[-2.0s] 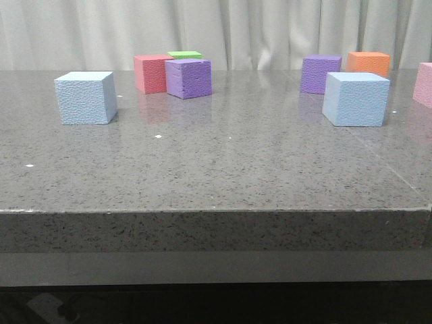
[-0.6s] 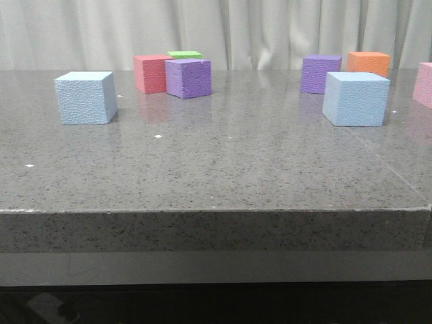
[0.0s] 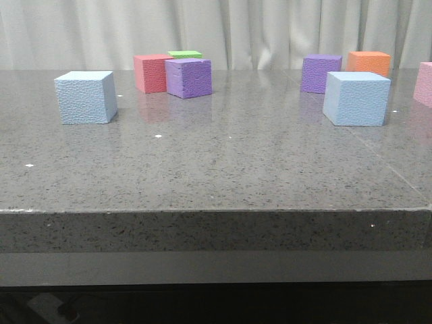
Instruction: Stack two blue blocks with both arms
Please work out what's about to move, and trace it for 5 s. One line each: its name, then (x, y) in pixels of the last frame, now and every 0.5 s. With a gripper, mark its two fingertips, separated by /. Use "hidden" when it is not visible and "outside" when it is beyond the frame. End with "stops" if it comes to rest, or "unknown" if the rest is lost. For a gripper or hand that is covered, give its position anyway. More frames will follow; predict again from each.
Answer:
light blue foam block: (356, 99) (356, 99) (356, 99) (356, 99) (356, 99) (356, 98) (308, 65) (248, 83) (234, 101) stops
robot's right gripper: outside outside outside outside (343, 30)/(393, 40) (331, 84)/(373, 90) (287, 50)/(323, 53) (214, 68)/(251, 68) (205, 87)/(253, 87) (219, 4)/(270, 8) outside

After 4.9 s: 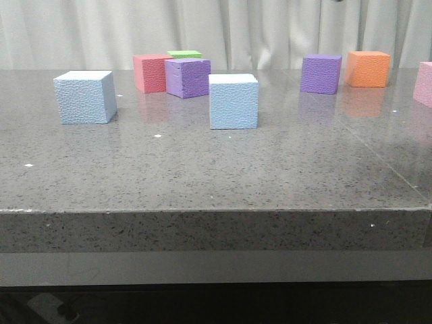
light blue foam block: (86, 97) (86, 97) (86, 97) (86, 97) (84, 97) (112, 53) (179, 28) (222, 33) (234, 39) (236, 45) (237, 51)
robot's left gripper: outside outside outside (53, 51)/(96, 48) (65, 98)/(107, 95) (92, 74)/(121, 74) (190, 8)/(202, 17) (219, 33)/(228, 46) (234, 30)/(240, 45) (235, 41)/(243, 61) outside/(245, 6)

